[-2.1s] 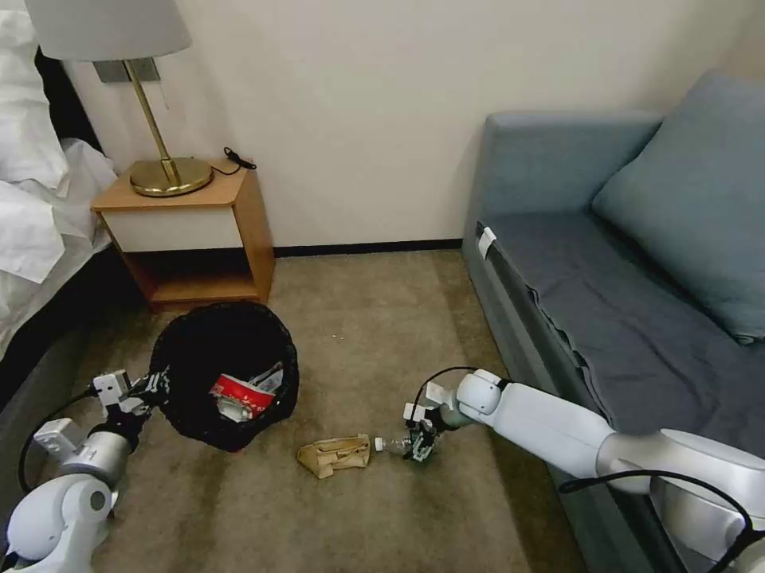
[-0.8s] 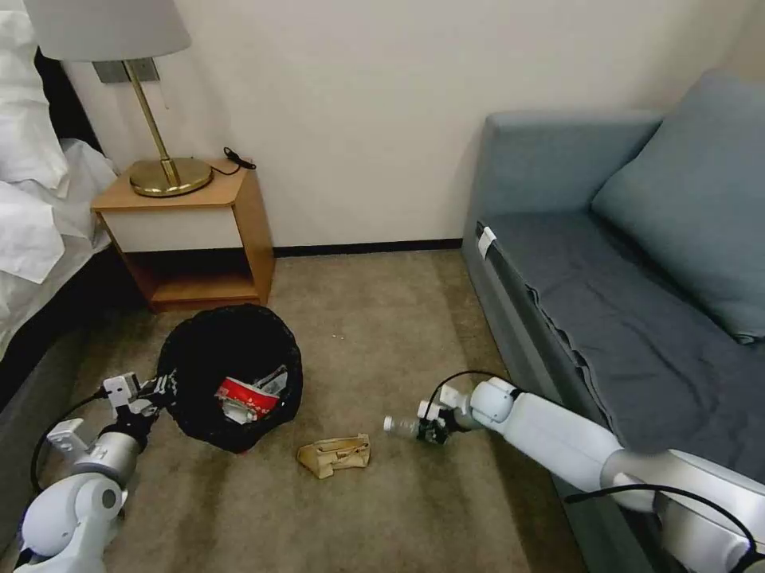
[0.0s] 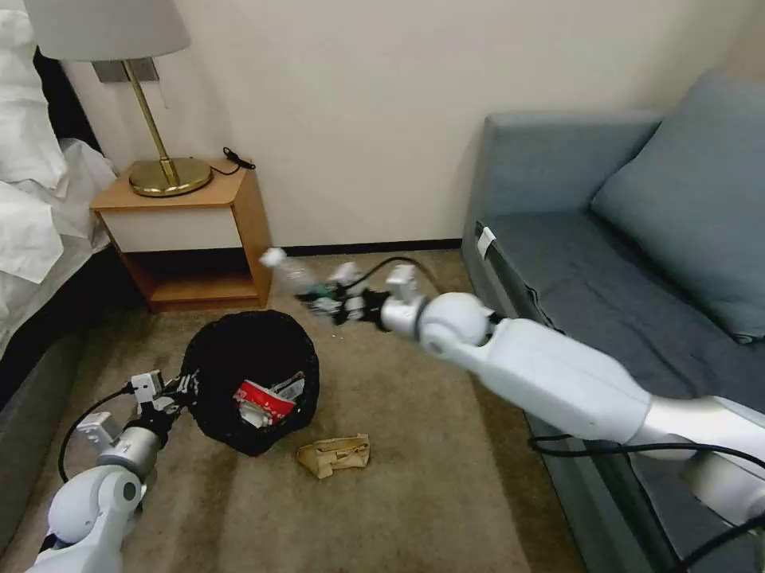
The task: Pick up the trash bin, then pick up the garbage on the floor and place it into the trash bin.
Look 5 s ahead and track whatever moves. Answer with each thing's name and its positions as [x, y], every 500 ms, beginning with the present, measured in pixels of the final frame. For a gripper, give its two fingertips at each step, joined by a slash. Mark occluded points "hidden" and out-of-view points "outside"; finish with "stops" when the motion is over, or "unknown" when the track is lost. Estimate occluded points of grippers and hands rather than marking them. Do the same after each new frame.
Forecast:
trash bin with black liner: [251, 382] [253, 376] [253, 378] [243, 380] [228, 384] [227, 386] [226, 388] [226, 387] [227, 386] [227, 392] [241, 392]
clear plastic bottle with white cap: [302, 285] [221, 346] [249, 366] [261, 381] [253, 386] [252, 388] [251, 389] [252, 387] [253, 387] [253, 392] [265, 392]
crumpled brown paper bag: [333, 455] [333, 455] [333, 455] [333, 455] [333, 455] [333, 455] [333, 455] [333, 458] [337, 455] [371, 395] [303, 376]
robot's left gripper: [199, 364]/[201, 364] [204, 357]/[206, 357] [205, 360]/[207, 360] [183, 367]/[185, 367] [178, 366]/[180, 366] [176, 371]/[178, 370] [172, 371]/[175, 371] [174, 372]/[176, 371] [175, 370]/[177, 370] [175, 375]/[177, 374] [192, 378]/[194, 377]
robot's right gripper: [318, 288]/[311, 295] [228, 352]/[221, 362] [261, 342]/[238, 378] [313, 283]/[279, 317] [365, 357]/[343, 392] [340, 418]/[326, 458] [348, 434]/[336, 473] [344, 450]/[337, 473] [346, 452]/[346, 454] [374, 400]/[374, 400] [384, 269]/[384, 269]

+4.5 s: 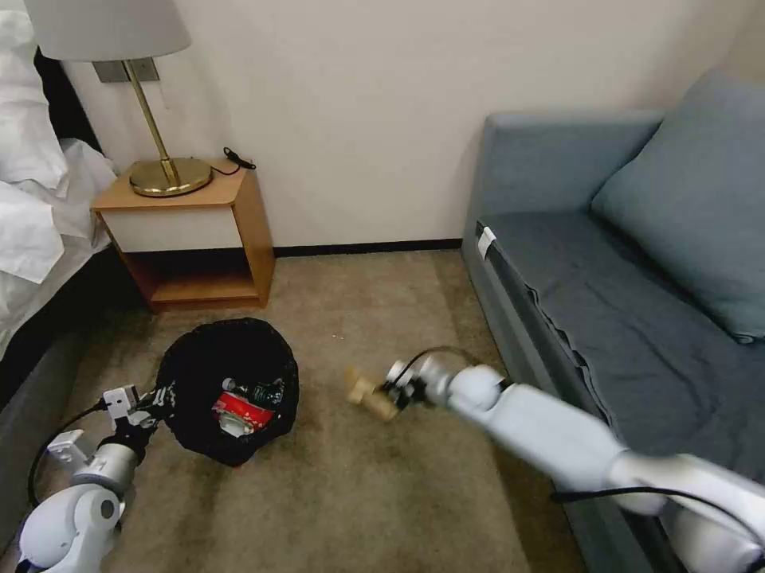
trash bin with black liner: [227, 392] [241, 392] [255, 392] [253, 392] [253, 395] [258, 403] [273, 406] [275, 417] stops
clear plastic bottle with white cap: [253, 392] [265, 392] [277, 392] hidden [277, 397] [284, 408] [295, 411] [298, 424] stops
crumpled brown paper bag: [371, 395] [303, 376] [236, 356] [243, 380] [262, 417] [265, 424] [281, 425] [283, 437] stops
robot's left gripper: [175, 375]/[177, 374] [192, 378]/[194, 377] [206, 373]/[208, 373] [200, 375]/[202, 374] [200, 381]/[202, 380] [206, 392]/[208, 391] [221, 398]/[223, 397] [224, 412]/[226, 411] [220, 403]/[234, 396] [195, 366]/[239, 362] [237, 361]/[293, 362]
robot's right gripper: [374, 400]/[374, 400] [384, 269]/[384, 269] [264, 337]/[264, 337] [258, 377]/[257, 380] [294, 335]/[277, 362] [436, 271]/[391, 293] [540, 307]/[484, 319] [562, 342]/[501, 353] [572, 336]/[509, 345] [597, 331]/[530, 336] [618, 345]/[547, 347]

